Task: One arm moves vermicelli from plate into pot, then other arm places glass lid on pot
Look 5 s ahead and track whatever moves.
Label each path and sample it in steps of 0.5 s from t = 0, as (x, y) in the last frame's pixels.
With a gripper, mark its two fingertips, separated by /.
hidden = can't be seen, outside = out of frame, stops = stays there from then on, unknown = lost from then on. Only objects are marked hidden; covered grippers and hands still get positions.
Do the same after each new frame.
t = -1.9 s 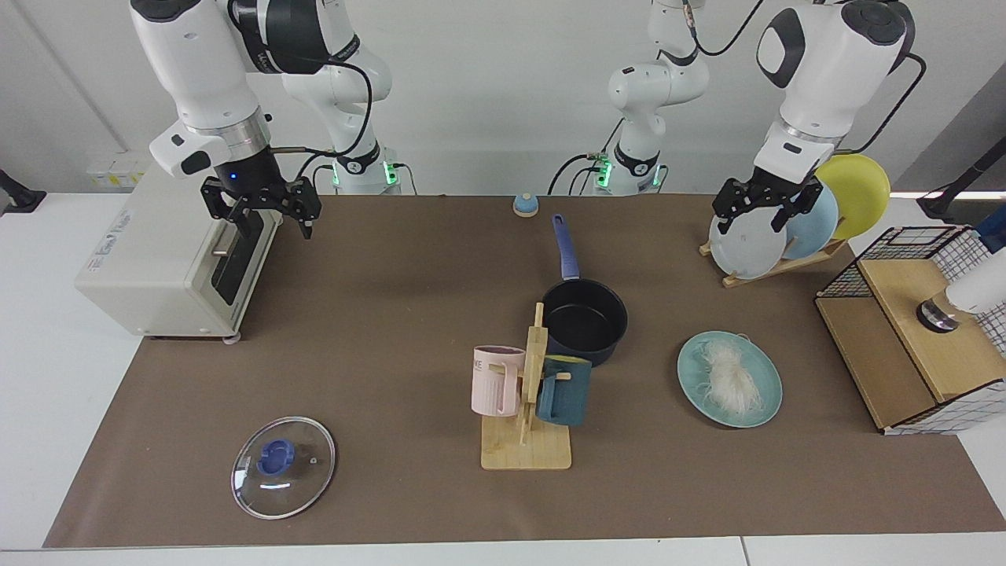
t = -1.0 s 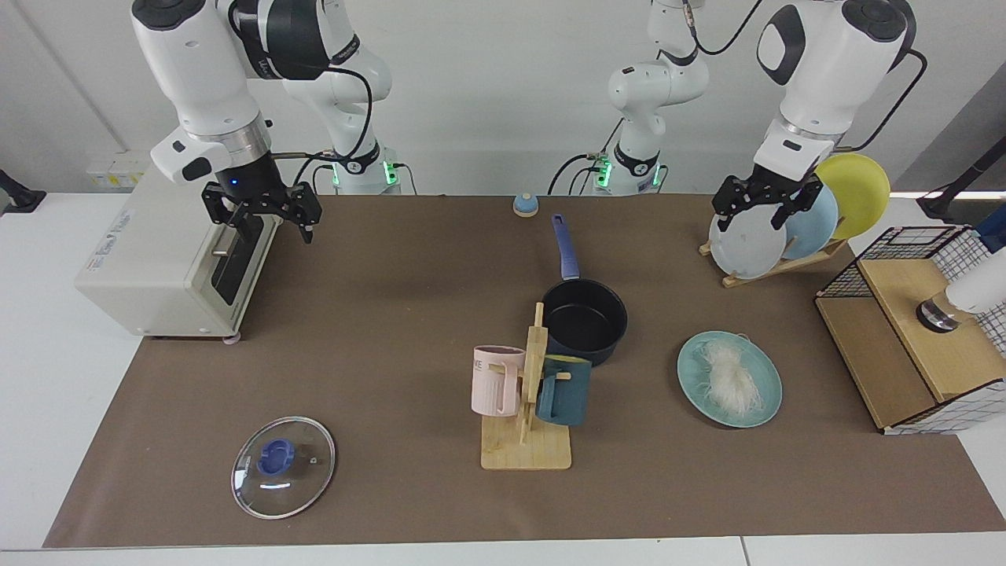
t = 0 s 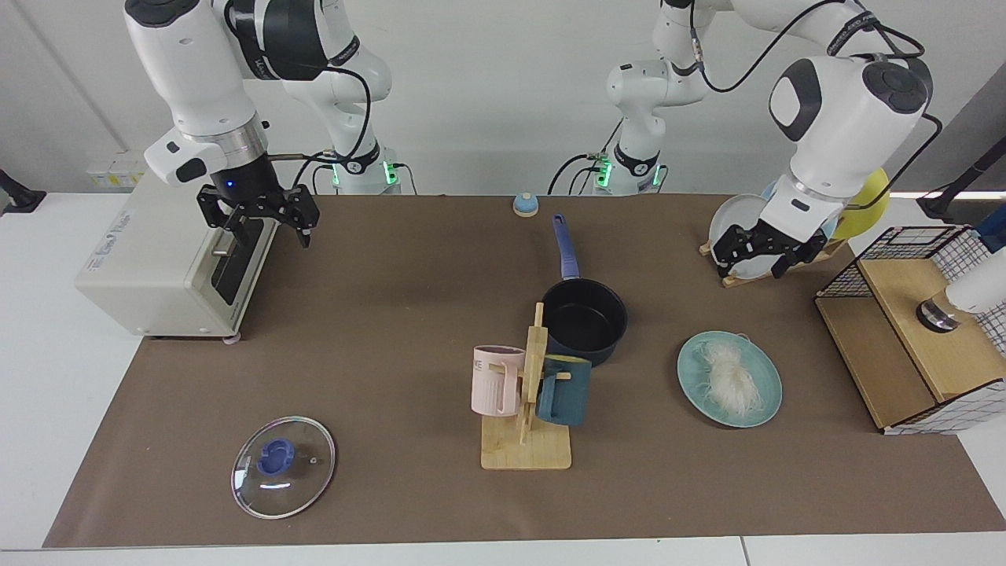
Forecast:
white vermicelli bundle: (729, 379) (729, 379) (729, 381) (731, 385) (741, 382) (729, 349) (646, 328) (596, 327) (584, 330) stops
glass lid with blue knob: (283, 467) (283, 467) (283, 467) (283, 467) (284, 467) (275, 465) (250, 390) (236, 328) (248, 311) (323, 289) (449, 265)
robot's left gripper: (724, 276)/(774, 276) (724, 342)/(771, 342) (709, 378)/(752, 377) (698, 383)/(739, 381) (712, 381)/(731, 382) (716, 333)/(736, 335) (626, 317)/(645, 318) (573, 315)/(591, 315) (571, 322)/(598, 323) (615, 296)/(662, 295) (752, 289)/(804, 293)
robot's right gripper: (248, 245)/(305, 245) (269, 375)/(327, 372) (250, 457)/(304, 455) (247, 465)/(300, 463) (251, 465)/(302, 462) (259, 467)/(294, 465) (221, 387)/(260, 386) (207, 312)/(245, 312) (219, 308)/(257, 308) (289, 286)/(326, 285) (431, 247)/(466, 247)

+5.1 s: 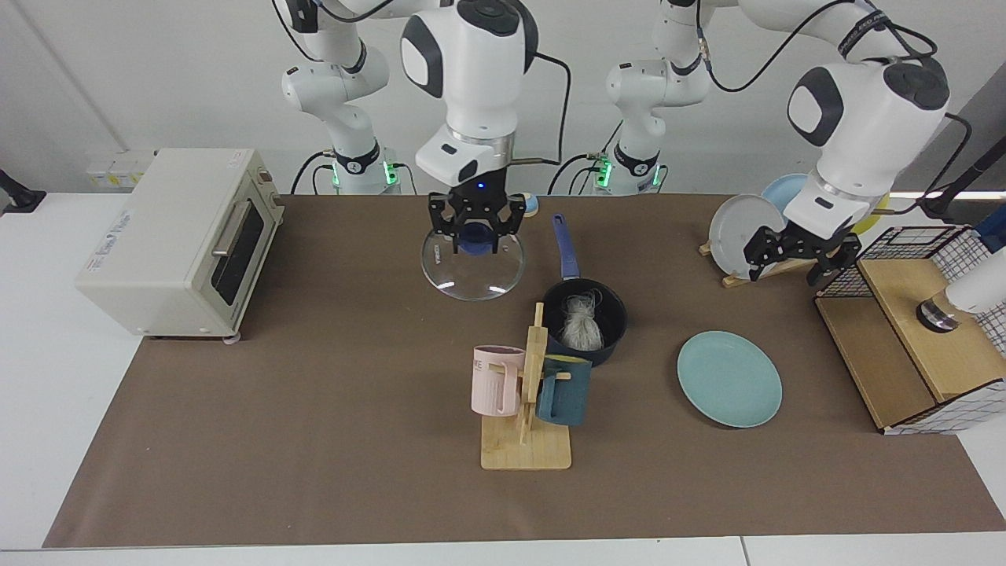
glass lid with blue knob: (473, 261) (563, 285) (581, 304) (586, 313) stops
robot's left gripper: (755, 278)/(808, 282) (742, 244)/(794, 244) stops
robot's right gripper: (456, 250)/(490, 250) (552, 277)/(583, 276) (573, 293)/(602, 291) (579, 308)/(606, 303) (575, 312)/(602, 307) (574, 312)/(602, 307) (574, 312)/(601, 307) (558, 305)/(604, 299) (441, 260)/(497, 263) (294, 261)/(351, 266) (269, 237)/(325, 241)

